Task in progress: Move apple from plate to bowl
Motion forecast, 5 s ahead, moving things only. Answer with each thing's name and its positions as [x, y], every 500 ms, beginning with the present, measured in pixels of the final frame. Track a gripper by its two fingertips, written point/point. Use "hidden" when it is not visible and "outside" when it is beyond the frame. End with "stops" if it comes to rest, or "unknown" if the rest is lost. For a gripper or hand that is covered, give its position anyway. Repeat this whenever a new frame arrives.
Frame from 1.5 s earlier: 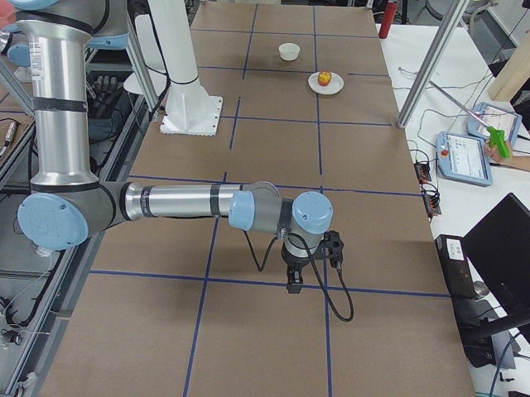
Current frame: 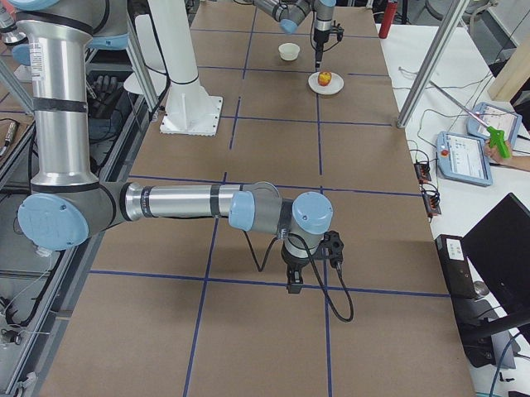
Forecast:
red-yellow apple: [325, 79] [325, 79] [325, 79] [325, 79] [326, 76] [331, 68] [325, 60] [314, 50] [303, 40] [297, 39] [293, 43]
right gripper (far arm): [317, 69]/[318, 63] [326, 75]/[326, 69] [326, 79]/[326, 72] [325, 82]/[325, 75] [326, 81]/[326, 74] [331, 73]/[331, 66] [325, 64]/[324, 57] [313, 54]/[313, 48] [301, 45]/[302, 38] [294, 44]/[295, 37] [290, 47]/[291, 41]

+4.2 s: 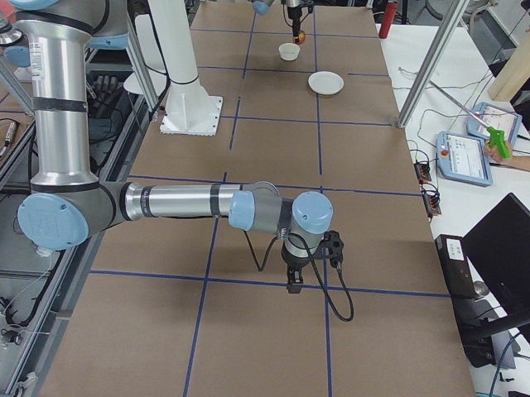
red-yellow apple: [299, 36] [295, 40] [291, 44] [290, 46] stops
right gripper (far arm): [296, 41]/[297, 35] [292, 45]/[293, 39] [288, 49]/[290, 42] [287, 51]/[289, 44] [288, 47]/[290, 41] [291, 42]/[292, 34] outside outside outside outside outside

